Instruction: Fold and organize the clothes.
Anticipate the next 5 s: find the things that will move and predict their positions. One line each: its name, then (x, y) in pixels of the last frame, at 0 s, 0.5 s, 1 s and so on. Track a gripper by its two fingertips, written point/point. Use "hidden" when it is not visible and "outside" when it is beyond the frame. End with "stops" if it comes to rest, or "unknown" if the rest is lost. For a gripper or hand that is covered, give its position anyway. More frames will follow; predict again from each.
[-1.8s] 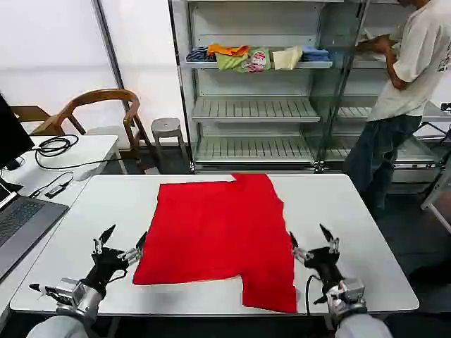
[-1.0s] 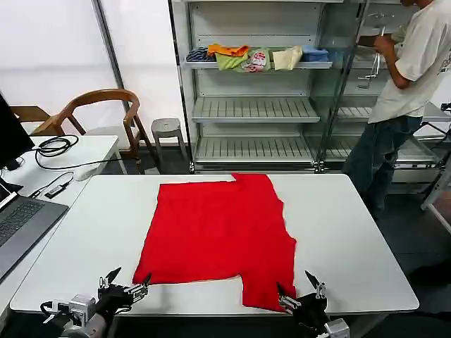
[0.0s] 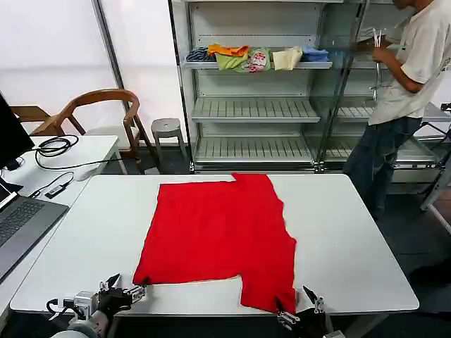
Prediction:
red t-shirt: (223, 236) (222, 236) (221, 236) (222, 226) (221, 219) (219, 215) stops
robot's left gripper: (136, 273)/(137, 273) (139, 273)/(140, 273) (141, 261)/(142, 261) (146, 242)/(146, 242) (148, 227)/(148, 227) (149, 223)/(149, 223) (152, 220)/(152, 220) (142, 218)/(163, 217) (135, 216)/(156, 215) (132, 221)/(154, 221) (134, 227)/(156, 227)
robot's right gripper: (285, 294)/(285, 294) (285, 293)/(285, 293) (288, 272)/(288, 272) (282, 245)/(282, 245) (274, 228)/(274, 228) (272, 219)/(272, 219) (271, 220)/(271, 220) (260, 222)/(280, 214) (269, 215)/(290, 208) (275, 226)/(298, 220) (277, 237)/(300, 233)

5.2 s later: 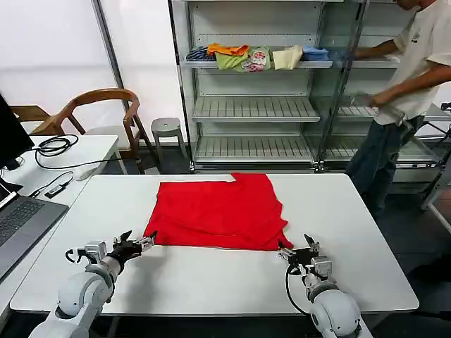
red t-shirt: (219, 214) (219, 214) (219, 214) (220, 223) (222, 232) (222, 243) (222, 248) stops
robot's left gripper: (136, 228)/(155, 228) (145, 232)/(146, 232) (147, 234)/(147, 234) (146, 237)/(146, 237) (143, 253)/(143, 253) (140, 269)/(141, 269) (123, 270)/(148, 272) (126, 248)/(150, 251) (138, 219)/(160, 221) (145, 206)/(166, 208) (146, 205)/(166, 206)
robot's right gripper: (278, 238)/(299, 234) (283, 241)/(283, 241) (281, 240)/(281, 240) (286, 244)/(286, 244) (289, 262)/(289, 262) (289, 275)/(292, 274) (281, 277)/(306, 268) (285, 247)/(311, 240) (272, 210)/(294, 205) (257, 186)/(277, 183) (251, 182)/(270, 180)

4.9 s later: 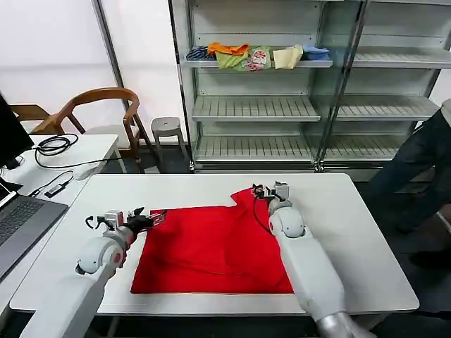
red t-shirt: (223, 249) (223, 249) (223, 249) (223, 249) (222, 249) (221, 250) (220, 253) (219, 256) (219, 259) stops
robot's left gripper: (147, 204)/(167, 205) (144, 206)/(163, 207) (143, 208)/(161, 208) (153, 209)/(154, 209) (156, 209)/(157, 209) (153, 206)/(154, 206) (153, 215)/(154, 215) (153, 223)/(154, 223) (153, 232)/(154, 232) (151, 236)/(151, 236) (151, 246)/(152, 246)
robot's right gripper: (252, 181)/(271, 179) (250, 183)/(268, 181) (247, 186)/(265, 184) (254, 187)/(254, 187) (253, 187)/(253, 187) (258, 185)/(258, 185) (267, 193)/(267, 193) (272, 208)/(272, 208) (276, 218)/(276, 218) (280, 222)/(280, 222) (276, 226)/(276, 226)

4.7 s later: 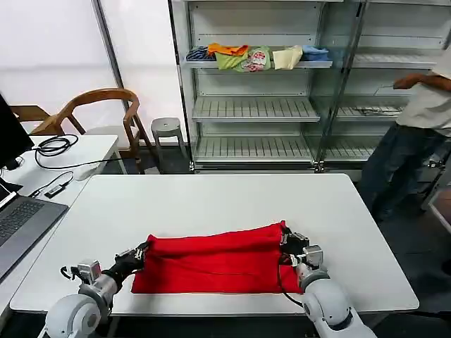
red t-shirt: (220, 262) (221, 262) (221, 263) (221, 263) (221, 263) (221, 263) (221, 263) (218, 262) (185, 261) (153, 260) (175, 260)
robot's left gripper: (151, 239)/(152, 239) (139, 247)/(161, 249) (135, 251)/(159, 254) (132, 243)/(157, 242) (135, 252)/(160, 249) (148, 254)/(148, 254) (150, 256)/(151, 256) (144, 250)/(145, 250) (81, 239)/(82, 239) (101, 228)/(102, 228) (161, 232)/(161, 232)
robot's right gripper: (277, 226)/(277, 226) (265, 231)/(287, 225) (270, 233)/(293, 227) (289, 234)/(314, 229) (303, 240)/(329, 236) (306, 239)/(332, 235) (304, 238)/(329, 234) (307, 235)/(333, 231) (308, 234)/(334, 230) (313, 236)/(339, 232) (328, 242)/(356, 240)

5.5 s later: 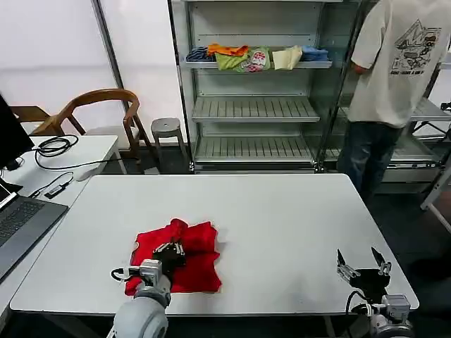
red t-shirt: (175, 259) (178, 258) (178, 259) (178, 260) (178, 260) (178, 260) (178, 260) (178, 259) (178, 258) (146, 253) (107, 247)
robot's left gripper: (181, 230)/(182, 230) (178, 226)/(203, 229) (196, 222)/(221, 226) (161, 207)/(187, 209) (131, 236)/(156, 235) (132, 249)/(156, 245) (137, 251)/(155, 247) (149, 251)/(150, 251) (151, 248)/(152, 248) (135, 225)/(135, 225) (93, 222)/(93, 222)
robot's right gripper: (338, 248)/(367, 245) (342, 248)/(372, 245) (341, 246)/(371, 243) (331, 237)/(360, 235) (328, 233)/(356, 231) (325, 232)/(354, 229) (324, 230)/(352, 228) (325, 231)/(353, 228) (324, 232)/(352, 229) (318, 228)/(345, 225) (317, 225)/(344, 223)

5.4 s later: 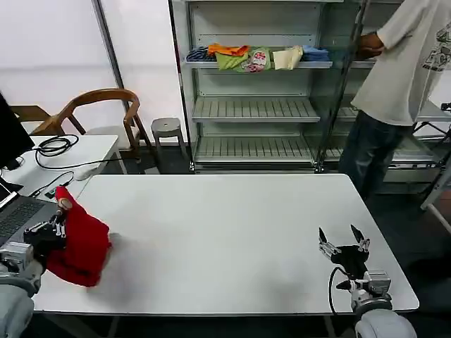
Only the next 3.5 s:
red t-shirt: (76, 242) (137, 259) (171, 254) (185, 254) (195, 255) (202, 256) stops
robot's left gripper: (65, 209)/(66, 209) (167, 237)/(167, 238) (188, 226)/(213, 233) (206, 215)/(232, 217) (182, 193)/(207, 195) (112, 189)/(140, 192) (93, 193)/(121, 198) (93, 196)/(121, 202)
robot's right gripper: (320, 226)/(347, 223) (331, 235)/(359, 232) (335, 236)/(363, 234) (333, 232)/(361, 230) (326, 226)/(354, 223) (307, 213)/(334, 209) (295, 210)/(321, 205) (291, 208)/(317, 203)

